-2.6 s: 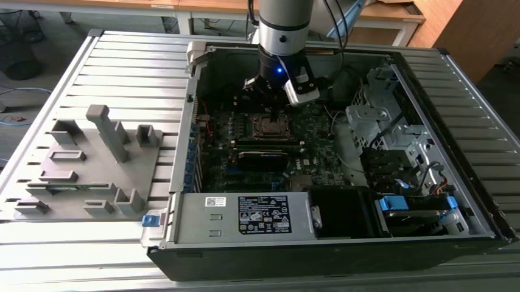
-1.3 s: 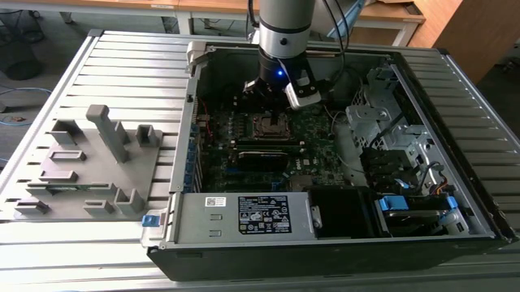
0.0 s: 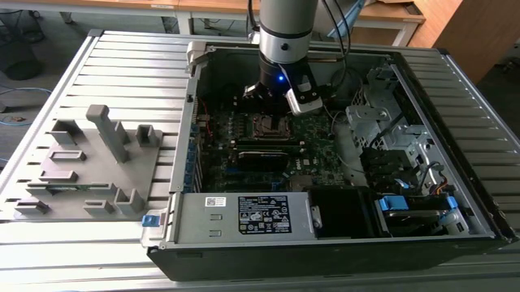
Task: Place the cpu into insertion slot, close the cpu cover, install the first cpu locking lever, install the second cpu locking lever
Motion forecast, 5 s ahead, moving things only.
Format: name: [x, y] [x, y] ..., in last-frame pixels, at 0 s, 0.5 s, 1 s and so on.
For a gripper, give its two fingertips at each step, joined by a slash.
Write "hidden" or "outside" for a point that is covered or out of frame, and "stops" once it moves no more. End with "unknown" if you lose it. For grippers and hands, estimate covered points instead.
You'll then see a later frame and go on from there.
gripper: [274, 128]/[274, 128] [273, 128]/[273, 128] [271, 129]/[271, 129] [269, 131]/[268, 131] [265, 133]/[265, 133] [265, 133]/[265, 133] [265, 133]/[264, 133] stops

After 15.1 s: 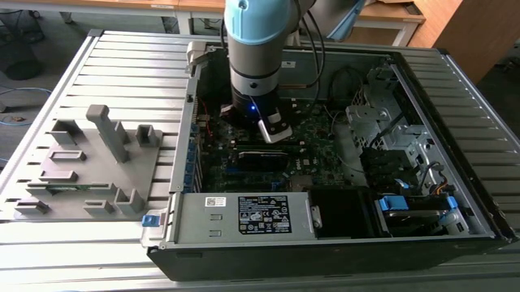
gripper: [253, 138]/[252, 138] [251, 138]/[251, 138] [251, 138]/[251, 138] [251, 135]/[251, 135] [251, 132]/[251, 132] [251, 132]/[251, 132] [253, 133]/[253, 133] [256, 132]/[256, 132] [258, 129]/[258, 129] [262, 128]/[262, 128] [267, 127]/[266, 127]

